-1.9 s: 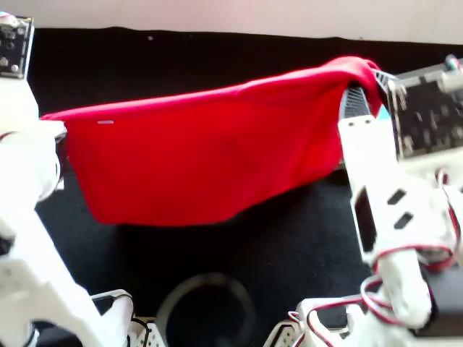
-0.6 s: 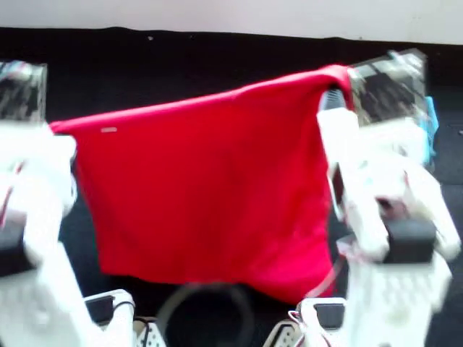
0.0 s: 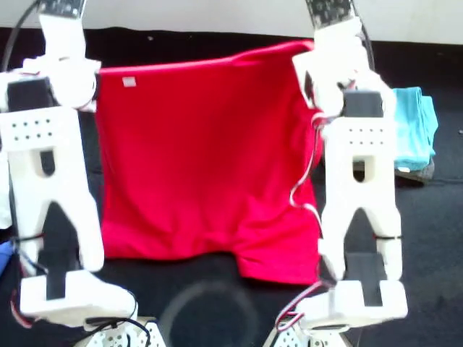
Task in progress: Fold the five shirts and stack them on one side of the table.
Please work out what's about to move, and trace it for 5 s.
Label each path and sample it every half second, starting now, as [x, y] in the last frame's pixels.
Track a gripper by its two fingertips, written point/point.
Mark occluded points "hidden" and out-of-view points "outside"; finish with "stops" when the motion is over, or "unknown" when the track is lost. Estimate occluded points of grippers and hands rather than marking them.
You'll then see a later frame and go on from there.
red shirt: [211, 159] [211, 155] [211, 171] [210, 171] [209, 168] [209, 167] [210, 170] [210, 171] [209, 171] [211, 174] [213, 180]
left gripper: [82, 77]/[88, 77] [93, 79]/[98, 79] [100, 115]/[106, 115] [100, 113]/[106, 113] [97, 95]/[104, 95] [98, 87]/[108, 87] [105, 104]/[117, 103] [92, 105]/[109, 100] [98, 109]/[112, 104] [107, 123]/[117, 120] [103, 138]/[111, 137]
right gripper: [311, 54]/[318, 51] [300, 66]/[306, 64] [280, 97]/[287, 96] [277, 99]/[283, 98] [274, 99]/[281, 98] [272, 100]/[279, 98] [273, 98]/[279, 96] [273, 96]/[280, 95] [273, 96]/[280, 95] [272, 98]/[279, 97] [270, 102]/[277, 101]

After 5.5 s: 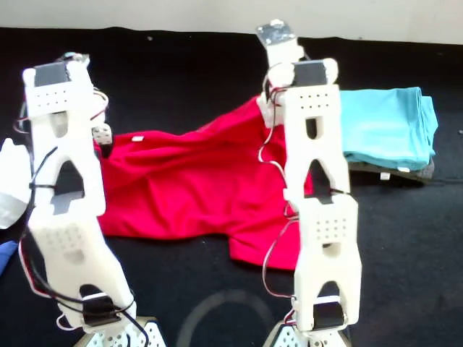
red shirt: [216, 185] [221, 194] [221, 197] [222, 200] [221, 200] [221, 200] [221, 200] [222, 200] stops
left gripper: [100, 154]/[106, 153] [105, 182]/[111, 181] [107, 187]/[117, 186] [108, 189]/[122, 189] [104, 186]/[120, 185] [101, 182]/[118, 181] [101, 192]/[120, 191] [113, 201]/[130, 200] [110, 189]/[120, 188] [107, 176]/[115, 175] [125, 201]/[142, 202]
right gripper: [268, 106]/[275, 105] [279, 133]/[286, 132] [282, 161]/[288, 159] [284, 183]/[290, 182] [284, 184]/[290, 182] [284, 184]/[290, 183] [284, 184]/[290, 183] [284, 184]/[290, 182] [284, 184]/[290, 182] [284, 164]/[291, 163] [284, 158]/[291, 156]

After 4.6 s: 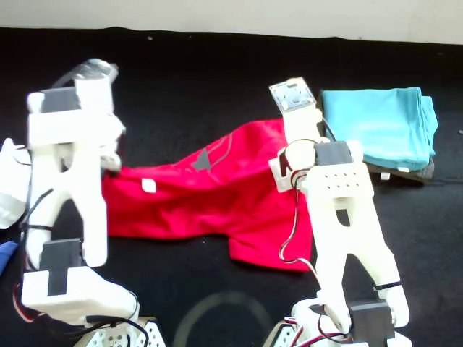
red shirt: [222, 197] [225, 197] [225, 197] [224, 197] [216, 180] [207, 163] [206, 161] [204, 154] [212, 172] [221, 192] [231, 216]
left gripper: [106, 173]/[114, 173] [130, 207]/[149, 210] [121, 202]/[140, 205] [120, 196]/[128, 197] [86, 147]/[92, 147] [52, 98]/[58, 98] [46, 95]/[52, 95] [27, 89]/[34, 88] [14, 115]/[23, 112] [7, 146]/[16, 142] [7, 184]/[17, 179]
right gripper: [284, 158]/[291, 156] [284, 158]/[291, 156] [284, 158]/[291, 156] [284, 158]/[291, 156] [297, 113]/[305, 110] [310, 69]/[318, 65] [310, 67]/[319, 62] [328, 57]/[342, 50] [364, 95]/[386, 85] [389, 131]/[417, 118] [396, 163]/[426, 151]

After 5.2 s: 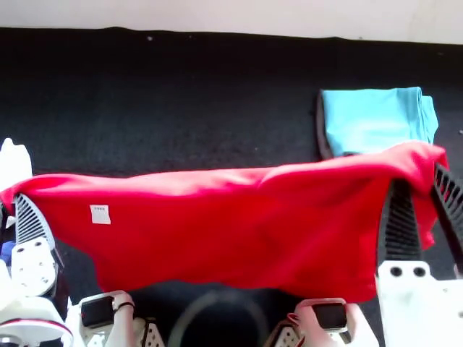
red shirt: [235, 226] [216, 190] [204, 142] [203, 137] [203, 143] [205, 150] [206, 156] [207, 161] [209, 166] [212, 169] [213, 173]
left gripper: [7, 200]/[17, 194] [7, 143]/[18, 140] [34, 76]/[42, 74] [59, 67]/[65, 67] [80, 77]/[85, 77] [89, 103]/[95, 103] [95, 129]/[100, 129] [93, 147]/[99, 147] [94, 170]/[100, 169] [99, 200]/[105, 199] [105, 207]/[114, 207]
right gripper: [399, 176]/[430, 163] [362, 104]/[385, 91] [307, 40]/[319, 34] [281, 48]/[290, 44] [267, 70]/[273, 67] [267, 87]/[274, 85] [271, 99]/[277, 98] [277, 95]/[283, 93] [284, 118]/[290, 116] [294, 180]/[300, 179] [292, 213]/[300, 211]

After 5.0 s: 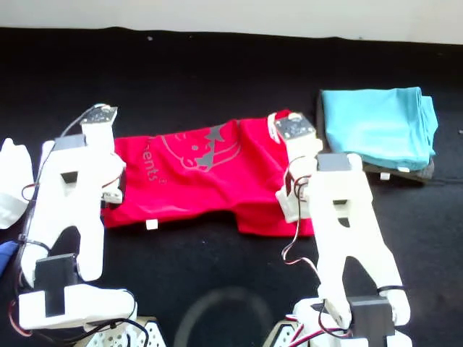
left gripper: [105, 207]/[114, 207] [93, 195]/[111, 194] [101, 156]/[118, 156] [108, 148]/[120, 148] [107, 144]/[115, 144] [95, 134]/[104, 133] [96, 138]/[106, 137] [91, 137]/[103, 136] [80, 142]/[94, 140] [87, 180]/[101, 177] [104, 214]/[115, 212]
right gripper: [292, 213]/[300, 211] [291, 213]/[306, 211] [283, 153]/[300, 149] [274, 134]/[285, 130] [267, 127]/[275, 125] [264, 121]/[275, 118] [269, 122]/[282, 119] [281, 112]/[294, 110] [294, 90]/[307, 88] [301, 78]/[314, 75] [284, 111]/[296, 107]

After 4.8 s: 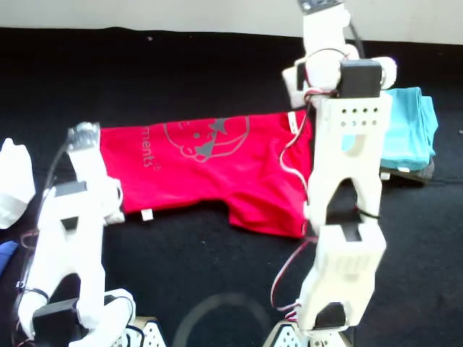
red shirt: [209, 167] [209, 167] [209, 167] [209, 167] [209, 167] [208, 168] [208, 168] [208, 168] [209, 169] [204, 160] [197, 155]
right gripper: [298, 81]/[311, 78] [262, 156]/[274, 150] [238, 208]/[250, 201] [231, 214]/[244, 206] [227, 219]/[241, 211] [224, 219]/[237, 211] [238, 231]/[251, 223] [244, 231]/[252, 226] [255, 221]/[261, 217] [256, 170]/[262, 166] [245, 135]/[250, 132]

